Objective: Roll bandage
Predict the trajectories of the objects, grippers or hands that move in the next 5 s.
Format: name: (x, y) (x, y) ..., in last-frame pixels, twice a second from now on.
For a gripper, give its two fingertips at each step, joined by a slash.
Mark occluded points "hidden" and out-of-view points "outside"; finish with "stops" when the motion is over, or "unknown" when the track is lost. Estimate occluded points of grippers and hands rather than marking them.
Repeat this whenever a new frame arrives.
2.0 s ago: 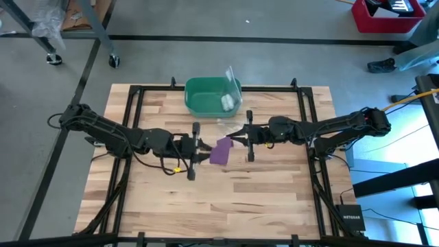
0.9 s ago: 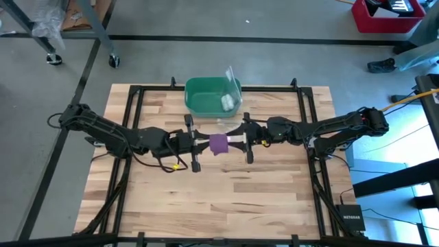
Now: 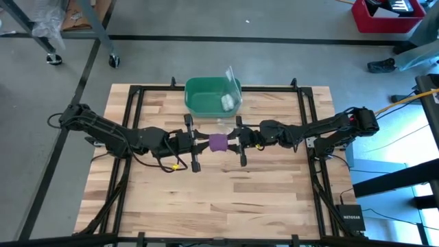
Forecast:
purple bandage roll: (218, 143) (216, 140) (217, 144) (218, 148) (218, 150) (218, 145) (217, 139) (217, 136) stops
robot's left gripper: (219, 138)/(220, 138) (215, 128)/(215, 129) (211, 124)/(212, 125) (213, 130)/(213, 130) (217, 138)/(217, 139) (218, 147)/(218, 148) (218, 147)/(218, 147) (218, 146)/(218, 147) (220, 139)/(220, 140) (222, 142)/(222, 143) (221, 143)/(221, 144)
robot's right gripper: (218, 146)/(217, 141) (219, 154)/(219, 153) (220, 171)/(220, 171) (223, 179)/(223, 179) (220, 163)/(220, 163) (214, 132)/(214, 132) (213, 127)/(214, 121) (213, 127)/(214, 118) (215, 125)/(216, 117) (217, 128)/(218, 116) (219, 132)/(219, 121)

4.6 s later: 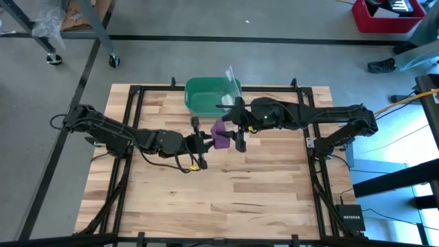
purple bandage roll: (220, 134) (220, 137) (219, 137) (217, 142) (215, 148) (216, 145) (216, 142) (217, 141) (215, 147) (215, 150) (215, 152)
robot's left gripper: (222, 142)/(222, 143) (221, 143)/(221, 144) (219, 143)/(219, 143) (216, 147)/(216, 147) (216, 147)/(216, 148) (215, 145)/(215, 146) (216, 138)/(216, 139) (216, 139)/(216, 139) (215, 143)/(215, 144) (214, 146)/(214, 147) (215, 148)/(215, 149)
robot's right gripper: (217, 129)/(217, 117) (219, 132)/(219, 121) (218, 132)/(218, 121) (220, 137)/(219, 126) (221, 130)/(221, 118) (235, 141)/(234, 130) (223, 147)/(221, 135) (221, 143)/(220, 141) (218, 148)/(218, 147) (226, 146)/(225, 139) (227, 156)/(226, 145)

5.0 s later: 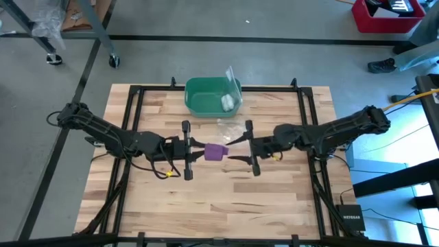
purple bandage roll: (215, 152) (215, 154) (215, 154) (215, 154) (215, 154) (213, 160) (207, 173) (207, 174) (211, 167) (215, 160) (216, 158)
robot's left gripper: (215, 148)/(215, 149) (216, 151)/(216, 152) (216, 151)/(216, 152) (216, 151)/(216, 152) (216, 151)/(216, 152) (216, 151)/(216, 152) (210, 173)/(210, 174) (212, 161)/(212, 162) (219, 153)/(219, 154) stops
robot's right gripper: (227, 156)/(226, 145) (226, 156)/(225, 147) (226, 158)/(225, 151) (227, 161)/(226, 153) (226, 157)/(225, 149) (225, 153)/(225, 151) (231, 127)/(231, 127) (227, 135)/(227, 133) (220, 155)/(218, 145) (220, 162)/(218, 154) (216, 161)/(215, 156)

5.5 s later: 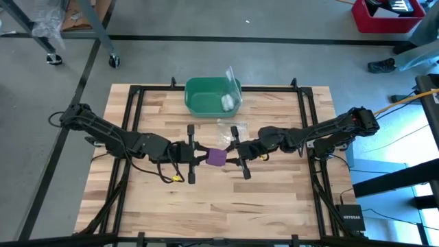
purple bandage roll: (216, 157) (217, 156) (211, 159) (200, 174) (197, 178) (205, 173) (214, 169) (215, 169) (215, 170) (215, 167) (209, 180)
robot's left gripper: (219, 152)/(219, 153) (218, 154)/(218, 155) (209, 160)/(209, 161) (206, 167)/(206, 168) (206, 167)/(206, 168) (208, 163)/(208, 164) (219, 161)/(219, 162) (219, 160)/(219, 161) (219, 159)/(219, 160) (217, 159)/(217, 160) (211, 176)/(211, 177)
robot's right gripper: (216, 161)/(215, 156) (217, 160)/(216, 160) (217, 155)/(217, 155) (219, 143)/(219, 143) (221, 139)/(221, 139) (224, 161)/(222, 155) (219, 175)/(216, 167) (216, 181)/(213, 174) (216, 183)/(214, 177) (213, 179)/(213, 178) (215, 167)/(215, 167)

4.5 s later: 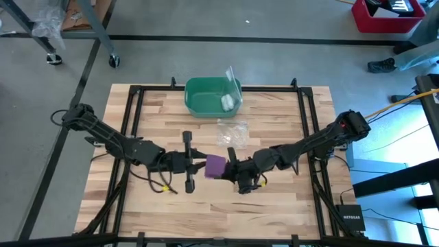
purple bandage roll: (215, 167) (209, 180) (200, 193) (212, 180) (216, 170) (213, 162) (213, 157) (213, 153) stops
robot's left gripper: (217, 159)/(217, 160) (211, 176)/(211, 177) (207, 185)/(207, 186) (222, 168)/(221, 169) (226, 158)/(226, 159) (215, 139)/(215, 140) (216, 151)/(216, 152) (215, 146)/(215, 147) stops
robot's right gripper: (213, 179)/(213, 178) (215, 167)/(215, 167) (218, 191)/(217, 186) (207, 184)/(206, 175) (210, 189)/(209, 188) (214, 182)/(214, 182) (211, 174)/(211, 173) (216, 169)/(216, 162) (221, 175)/(220, 168) (213, 161)/(213, 154) (214, 160)/(214, 153)

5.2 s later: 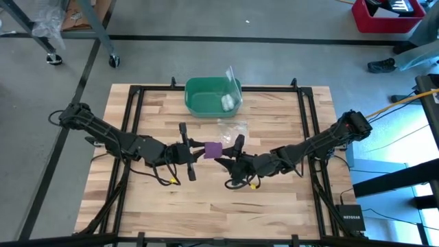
purple bandage roll: (213, 150) (213, 150) (213, 150) (212, 151) (210, 152) (210, 154) (209, 157) (209, 159) (209, 162) stops
robot's right gripper: (215, 159)/(215, 152) (213, 167)/(213, 160) (212, 161)/(212, 154) (213, 153)/(213, 152) (220, 167)/(220, 167) (217, 169)/(217, 169) (214, 166)/(214, 160) (229, 168)/(229, 155) (213, 173)/(211, 161) (211, 179)/(207, 167) (212, 180)/(211, 179)

